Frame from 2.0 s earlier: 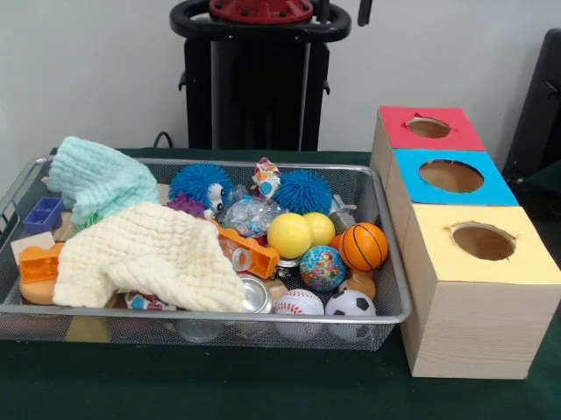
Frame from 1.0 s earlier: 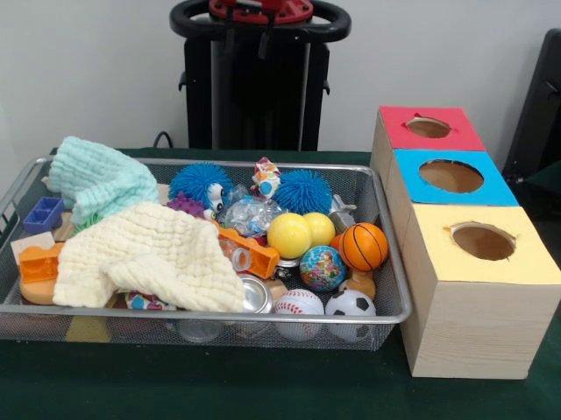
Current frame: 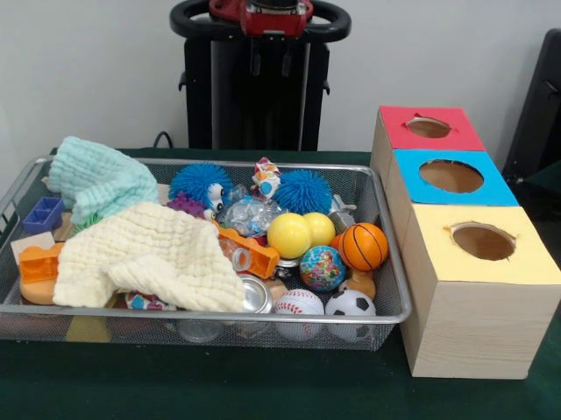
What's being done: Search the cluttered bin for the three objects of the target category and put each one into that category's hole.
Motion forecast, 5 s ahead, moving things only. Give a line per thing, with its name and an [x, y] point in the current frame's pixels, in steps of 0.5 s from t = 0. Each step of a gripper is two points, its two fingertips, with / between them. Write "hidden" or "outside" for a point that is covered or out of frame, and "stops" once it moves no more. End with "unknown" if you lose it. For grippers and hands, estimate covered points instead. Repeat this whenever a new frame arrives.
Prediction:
gripper: [280, 72]/[257, 72] [298, 80]/[276, 82] [304, 86]/[283, 88] [304, 91]/[282, 93] [302, 98]/[280, 100] [291, 107]/[268, 108] [266, 123]/[243, 123] [262, 147]/[239, 149] [270, 150]/[247, 152] [258, 165]/[235, 165] [248, 163]/[225, 163]

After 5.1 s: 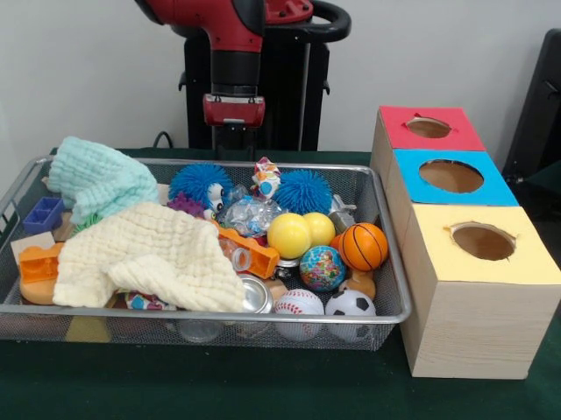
gripper: [245, 163]/[223, 162] [239, 159]/[216, 158] [226, 139]/[202, 138] [226, 121]/[202, 120] [225, 115]/[199, 113] [229, 110]/[202, 108] [241, 115]/[214, 113] [249, 121]/[223, 119] [249, 134]/[223, 132] [253, 144]/[228, 142] [257, 147]/[234, 146]

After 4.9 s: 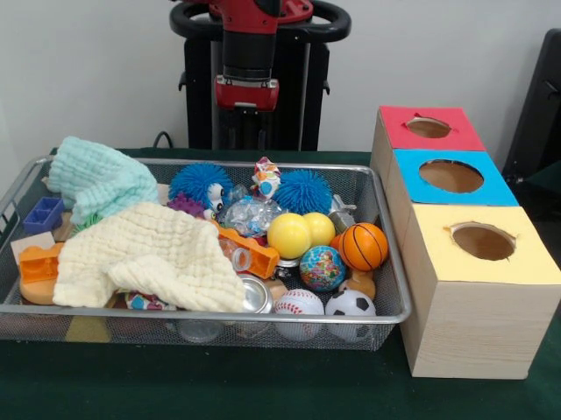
gripper: [256, 147]/[233, 146] [260, 144]/[237, 144] [257, 143]/[234, 142] [251, 143]/[228, 142] [236, 139]/[211, 136] [233, 137]/[208, 133] [243, 142]/[218, 138] stops

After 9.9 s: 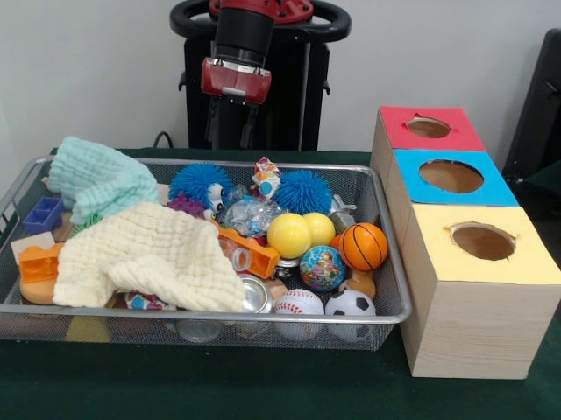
gripper: [239, 143]/[213, 138] [239, 143]/[213, 138] [239, 143]/[213, 138] [239, 143]/[214, 138] [239, 143]/[214, 138] [241, 144]/[215, 140] [249, 148]/[225, 145] [254, 150]/[230, 147] [257, 150]/[234, 147] [260, 148]/[236, 145] [261, 146]/[237, 143]

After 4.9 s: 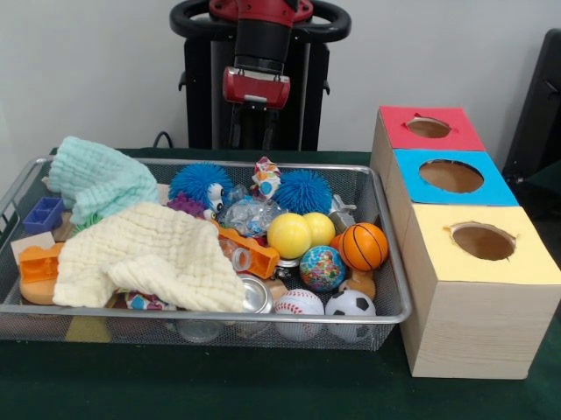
gripper: [261, 146]/[237, 143] [260, 148]/[235, 144] [266, 151]/[242, 147] [255, 151]/[231, 146] [240, 150]/[216, 145] [244, 150]/[220, 145] [251, 150]/[227, 146] [255, 151]/[231, 146] [259, 152]/[235, 148] stops

